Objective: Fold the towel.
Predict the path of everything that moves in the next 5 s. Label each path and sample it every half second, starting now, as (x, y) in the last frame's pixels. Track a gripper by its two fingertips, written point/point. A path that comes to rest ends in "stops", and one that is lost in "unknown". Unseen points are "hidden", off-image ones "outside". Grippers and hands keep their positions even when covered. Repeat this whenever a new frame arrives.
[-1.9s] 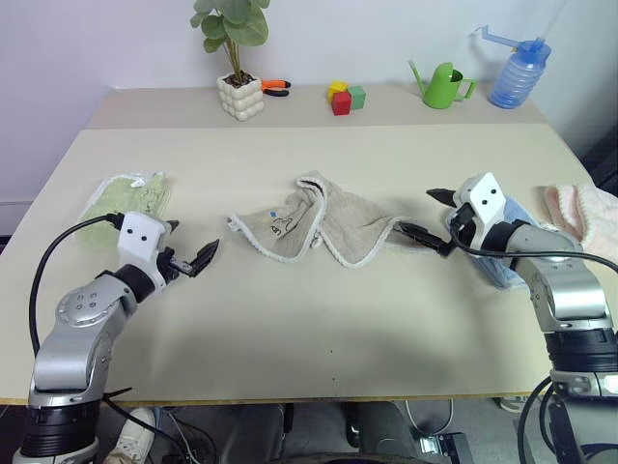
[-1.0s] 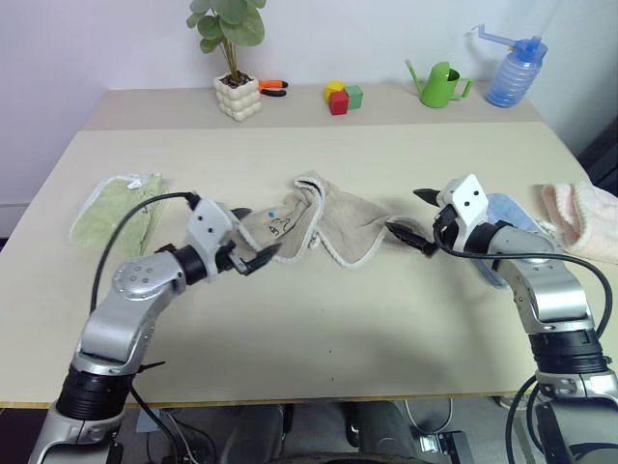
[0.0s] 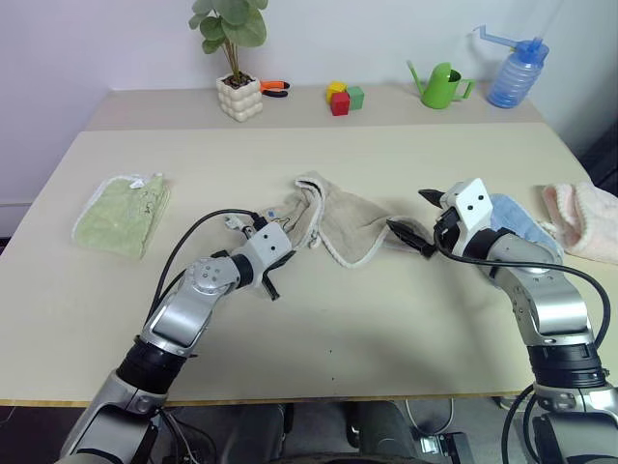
beige towel with white trim: (327, 220) (324, 216) (323, 215) (320, 212) (307, 206) (300, 206) (293, 106) (298, 179) (296, 224) (291, 223) (291, 221)
left gripper: (292, 249)/(295, 251) (251, 210)/(255, 213) (247, 207)/(251, 210) (248, 211)/(252, 214) (226, 185)/(230, 188) (188, 179)/(192, 182) (134, 68)/(137, 73) (143, 177)/(146, 181) (157, 221)/(160, 223) (169, 207)/(172, 210) (167, 212)/(176, 217)
right gripper: (418, 191)/(386, 220) (363, 230)/(342, 270) (355, 232)/(339, 273) (369, 242)/(365, 254) (395, 198)/(393, 203) (417, 187)/(415, 191) (467, 75)/(464, 80) (460, 173)/(456, 179) (442, 210)/(438, 216) (425, 194)/(421, 199) (416, 187)/(409, 194)

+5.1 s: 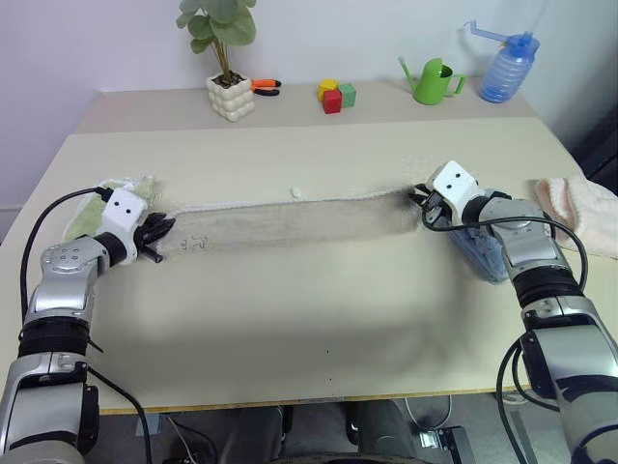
left gripper: (166, 214)/(176, 218) (145, 191)/(182, 206) (288, 219)/(309, 253) (289, 232)/(308, 268) (287, 236)/(308, 270) (285, 232)/(306, 265) (280, 232)/(303, 263) (258, 226)/(277, 250) (239, 230)/(250, 245) (220, 234)/(223, 240) (205, 219)/(208, 224)
right gripper: (414, 186)/(408, 193) (464, 160)/(430, 190) (394, 246)/(388, 245) (392, 209)/(391, 215) (405, 208)/(403, 212) (366, 199)/(361, 205) (338, 208)/(322, 228) (335, 203)/(314, 231) (335, 196)/(314, 229) (335, 188)/(315, 227) (334, 188)/(313, 230)

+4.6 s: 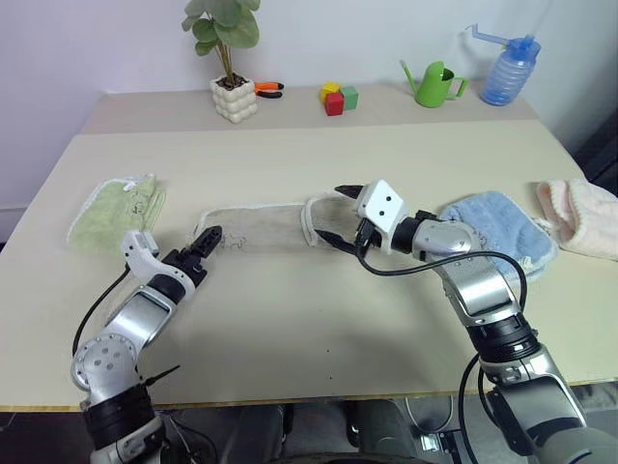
beige towel with white trim: (292, 225) (281, 222) (274, 220) (280, 221) (285, 222) (288, 223) (288, 223) (288, 223) (288, 224) (297, 217) (322, 201)
left gripper: (218, 226)/(221, 233) (202, 217)/(205, 222) (202, 211)/(205, 215) (266, 218)/(268, 222) (318, 226)/(321, 231) (308, 221)/(321, 231) (272, 185)/(278, 189) (263, 219)/(268, 222) (237, 218)/(244, 221) (223, 228)/(241, 239) (224, 229)/(251, 250)
right gripper: (334, 188)/(314, 229) (334, 188)/(312, 230) (334, 188)/(312, 230) (338, 189)/(315, 230) (341, 190)/(318, 230) (345, 190)/(324, 224) (345, 197)/(340, 205) (319, 213)/(312, 219) (348, 209)/(324, 219) (356, 206)/(332, 212) (356, 193)/(347, 199)

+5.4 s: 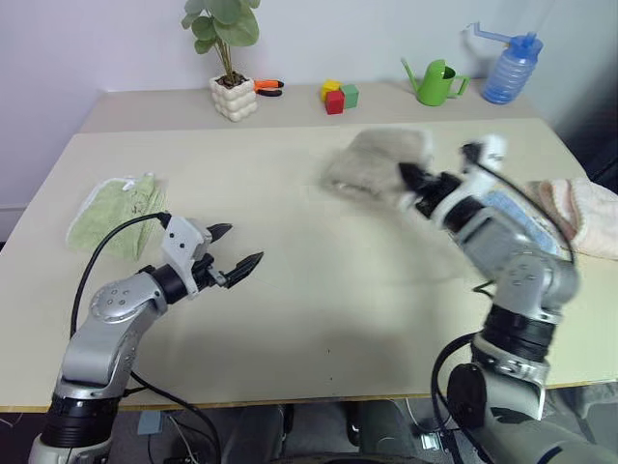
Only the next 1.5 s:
beige towel with white trim: (381, 166) (517, 218) (513, 222) (513, 222)
left gripper: (233, 225)/(264, 252) (271, 226)/(296, 255) (271, 231)/(296, 260) (223, 210)/(255, 232)
right gripper: (401, 163)/(400, 168) (534, 236)/(532, 242) (571, 210)/(564, 220) (496, 161)/(457, 177)

